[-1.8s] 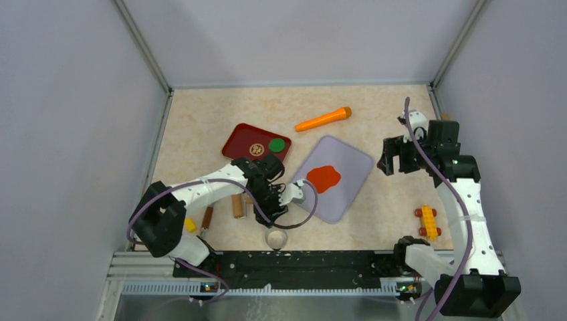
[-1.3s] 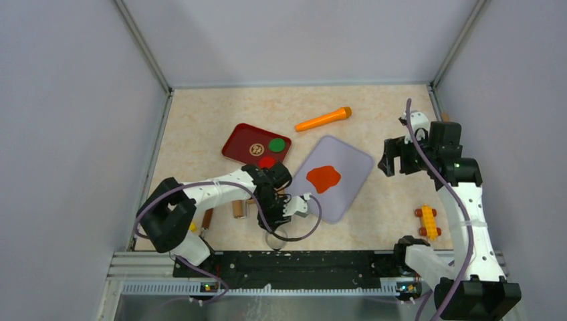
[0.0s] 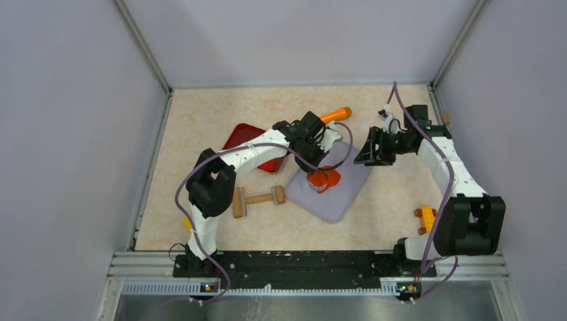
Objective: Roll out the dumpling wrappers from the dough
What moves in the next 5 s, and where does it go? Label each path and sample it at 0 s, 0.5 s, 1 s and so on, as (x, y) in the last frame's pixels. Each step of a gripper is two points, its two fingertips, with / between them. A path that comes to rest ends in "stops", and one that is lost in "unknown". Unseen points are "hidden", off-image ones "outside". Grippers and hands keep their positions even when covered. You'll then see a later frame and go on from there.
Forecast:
metal ring cutter: (317, 181) (320, 174) (323, 169) (324, 174) stops
robot's left gripper: (313, 173)/(313, 173) (314, 159)/(314, 159) (316, 162)/(316, 162) (319, 167)/(319, 167) (316, 172)/(316, 172) (318, 173)/(318, 173) (318, 171)/(322, 174) (310, 154)/(318, 160) (309, 174)/(315, 177) (314, 175)/(318, 176) (314, 175)/(318, 176)
robot's right gripper: (355, 161)/(364, 164) (341, 153)/(349, 155) (336, 163)/(342, 165) (332, 165)/(337, 168) (333, 171)/(338, 174) (333, 174)/(339, 176) (334, 175)/(340, 177) (349, 156)/(357, 159) (338, 172)/(344, 175) (335, 175)/(340, 177) (334, 175)/(338, 177)

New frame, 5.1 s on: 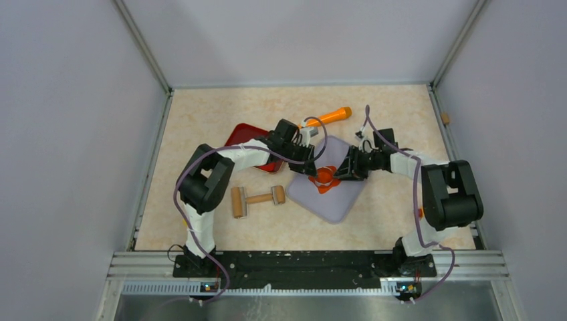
robot's left gripper: (314, 175)/(318, 176) (315, 176)/(316, 176) (317, 175)/(317, 175) (316, 175)/(316, 175) (316, 176)/(316, 176) (317, 175)/(317, 175) (318, 174)/(318, 174) (317, 174)/(317, 174) (316, 174)/(316, 174) (309, 172)/(313, 176) (297, 167)/(303, 171)
robot's right gripper: (334, 176)/(338, 178) (333, 178)/(337, 180) (335, 178)/(337, 179) (335, 178)/(337, 179) (332, 180)/(334, 181) (333, 180)/(335, 180) (332, 180)/(334, 180) (331, 178)/(333, 179) (331, 178)/(333, 178) (329, 175)/(331, 175) (327, 166)/(333, 166)

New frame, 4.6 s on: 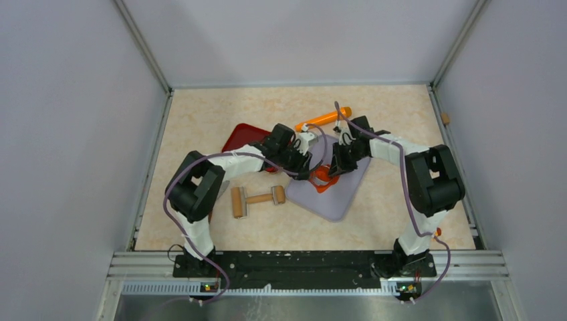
metal ring cutter: (322, 176) (322, 176) (322, 176) (322, 176) (298, 171) (229, 160) (202, 170) (195, 182) (191, 185) stops
robot's left gripper: (305, 174)/(309, 178) (300, 163)/(306, 167) (314, 166)/(319, 169) (316, 171)/(317, 171) (313, 161)/(313, 161) (221, 146)/(221, 146) (193, 173)/(193, 173) (181, 186)/(181, 186) (199, 162)/(208, 159) (247, 164)/(255, 162) (237, 159)/(245, 156)
robot's right gripper: (329, 174)/(331, 174) (327, 160)/(333, 160) (363, 137)/(370, 138) (371, 148)/(378, 150) (373, 151)/(380, 153) (377, 152)/(384, 153) (377, 152)/(385, 153) (377, 153)/(385, 154) (372, 156)/(380, 156) (319, 170)/(327, 154) (304, 176)/(310, 158)

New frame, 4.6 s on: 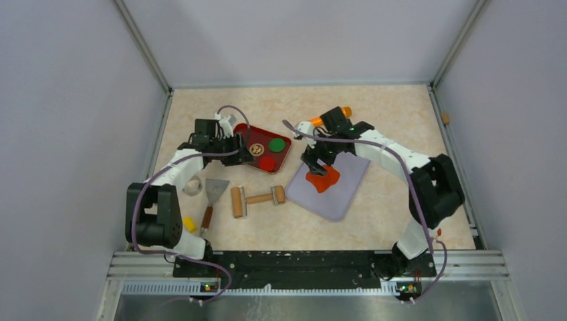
robot's left gripper: (246, 162)/(255, 160) (236, 160)/(244, 156) stops
robot's right gripper: (312, 172)/(319, 155) (304, 177)/(310, 158) (305, 181)/(311, 163) (308, 180)/(312, 164) (309, 175)/(314, 163) (313, 167)/(316, 159) (316, 161)/(317, 158) (322, 151)/(324, 147) (312, 166)/(318, 157) stops

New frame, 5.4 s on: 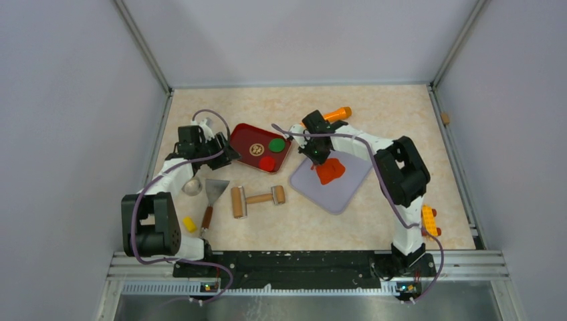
flattened orange dough: (330, 171) (330, 170) (331, 172) (330, 178) (325, 164) (335, 151) (345, 138) (338, 152) stops
robot's left gripper: (231, 161)/(240, 156) (231, 161)/(240, 156) (232, 162)/(241, 157) (234, 163)/(243, 159) (233, 162)/(243, 158) (233, 162)/(242, 158) (233, 162)/(242, 158) (233, 162)/(242, 158) (235, 162)/(245, 158) (285, 134)/(297, 133) (327, 140)/(335, 138)
robot's right gripper: (316, 163)/(316, 163) (320, 160)/(320, 159) (338, 160)/(338, 160) (334, 172)/(335, 172) (314, 143)/(315, 142) (328, 130)/(328, 129) (348, 116)/(348, 116) (345, 140)/(350, 135) (343, 141)/(352, 134) (337, 153)/(346, 142) (335, 152)/(344, 140)

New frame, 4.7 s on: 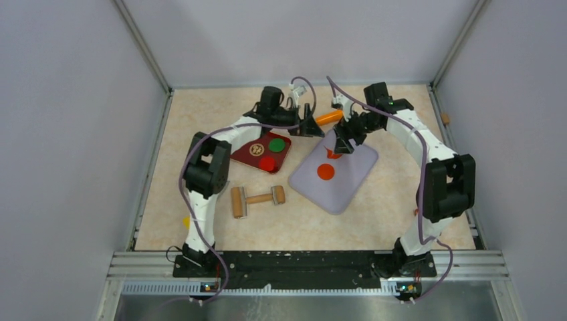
robot's left gripper: (314, 135)/(324, 134) (333, 136)/(340, 134) (343, 142)/(350, 139) (339, 145)/(350, 141) (338, 145)/(350, 142) (340, 141)/(352, 138) (338, 142)/(351, 138) (310, 143)/(324, 141) (238, 136)/(258, 144) (195, 185)/(214, 188) (199, 202)/(214, 207)
robot's right gripper: (336, 152)/(344, 139) (335, 150)/(344, 139) (333, 149)/(343, 139) (336, 150)/(346, 140) (338, 148)/(349, 137) (339, 147)/(349, 137) (341, 146)/(350, 137) (345, 133)/(355, 124) (354, 144)/(371, 133) (352, 150)/(369, 141) (352, 149)/(369, 139)

